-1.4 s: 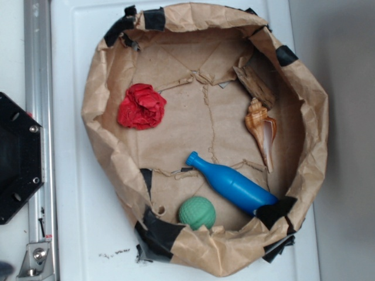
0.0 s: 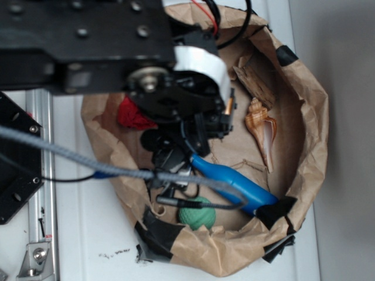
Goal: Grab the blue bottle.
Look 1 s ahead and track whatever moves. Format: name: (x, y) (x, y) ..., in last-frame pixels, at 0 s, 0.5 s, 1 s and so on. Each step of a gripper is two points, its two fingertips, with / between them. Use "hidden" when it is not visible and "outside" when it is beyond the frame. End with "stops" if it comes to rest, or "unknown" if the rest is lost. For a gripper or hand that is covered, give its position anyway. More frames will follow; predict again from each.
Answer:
blue plastic bottle: (236, 187) (237, 187) (245, 203)
black robot gripper: (170, 132)/(210, 108) (213, 177)/(246, 150) (230, 211)/(246, 185)

